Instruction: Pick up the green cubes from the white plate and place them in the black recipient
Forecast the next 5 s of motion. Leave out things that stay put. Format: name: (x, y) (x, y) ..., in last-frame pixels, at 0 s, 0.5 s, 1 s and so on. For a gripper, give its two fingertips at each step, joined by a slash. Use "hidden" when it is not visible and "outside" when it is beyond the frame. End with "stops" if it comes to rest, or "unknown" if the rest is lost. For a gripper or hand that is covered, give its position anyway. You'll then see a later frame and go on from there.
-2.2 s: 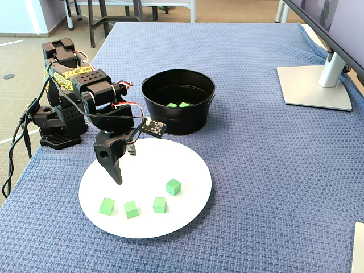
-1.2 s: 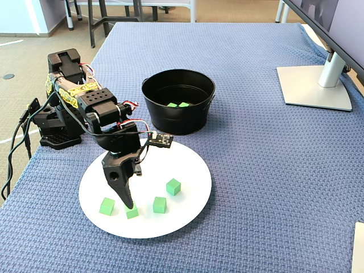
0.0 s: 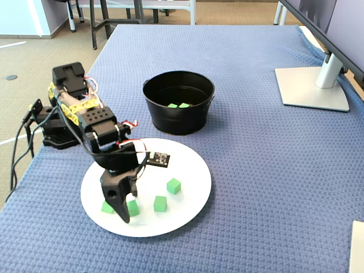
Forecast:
green cube: (132, 208) (132, 212) (133, 218) (139, 198) (145, 146) (163, 93) (175, 83) (177, 92) (180, 101) (181, 104) (181, 104)
gripper: (127, 228)/(134, 210) (129, 230)/(132, 220) (130, 231)/(132, 227) (136, 224)/(137, 222) (134, 152)/(136, 151) (166, 91)/(168, 89) (182, 84)/(184, 84) (185, 86)/(203, 80) (177, 98)/(187, 93) (167, 131)/(172, 132) (169, 151)/(179, 153)

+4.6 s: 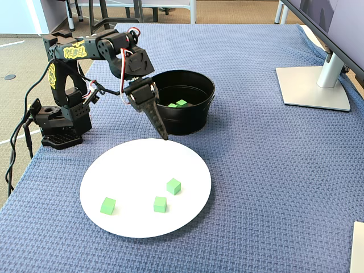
green cube: (173, 187) (173, 187) (173, 187) (173, 187) (173, 187) (171, 185) (164, 159) (156, 117) (167, 78) (171, 102) (171, 102)
gripper: (164, 136)/(168, 140) (169, 159)/(179, 159) (154, 178)/(165, 179) (165, 175)/(179, 178) (166, 179)/(181, 184) (163, 188)/(174, 193) (164, 188)/(166, 189) (152, 118)/(154, 118) (167, 81)/(170, 80) (168, 81)/(184, 76) (146, 166)/(163, 167)

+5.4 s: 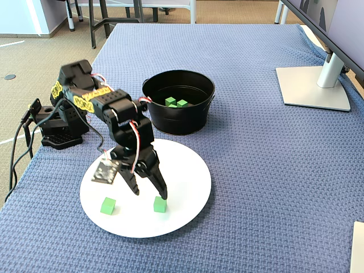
green cube: (160, 205) (155, 204) (150, 202) (144, 191) (144, 128) (158, 83) hidden (166, 105) stops
gripper: (140, 197)/(158, 201) (143, 208)/(160, 211) (143, 209)/(151, 210) (141, 203)/(143, 203) (140, 128)/(142, 128) (164, 91)/(166, 90) (169, 88)/(187, 82) (139, 139)/(154, 138) (115, 176)/(133, 184) (118, 182)/(137, 190) (118, 180)/(136, 187)

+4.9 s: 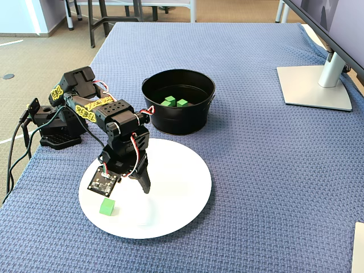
green cube: (107, 206) (107, 206) (107, 206) (107, 206) (107, 206) (106, 206) (105, 204) (102, 191) (143, 124) (173, 95) hidden
gripper: (118, 180)/(136, 187) (109, 174)/(127, 181) (94, 178)/(111, 186) (95, 188)/(111, 196) (98, 198)/(112, 204) (98, 199)/(109, 204) (98, 198)/(100, 199) (95, 190)/(98, 191) (134, 122)/(136, 122) (176, 85)/(178, 84) (166, 77)/(177, 72)

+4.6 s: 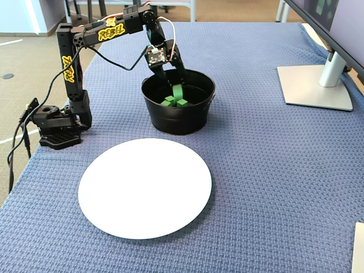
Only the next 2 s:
gripper: (175, 88)/(182, 86) (157, 75)/(162, 72) (120, 106)/(120, 106) (116, 117)/(116, 117) (116, 118)/(116, 118)

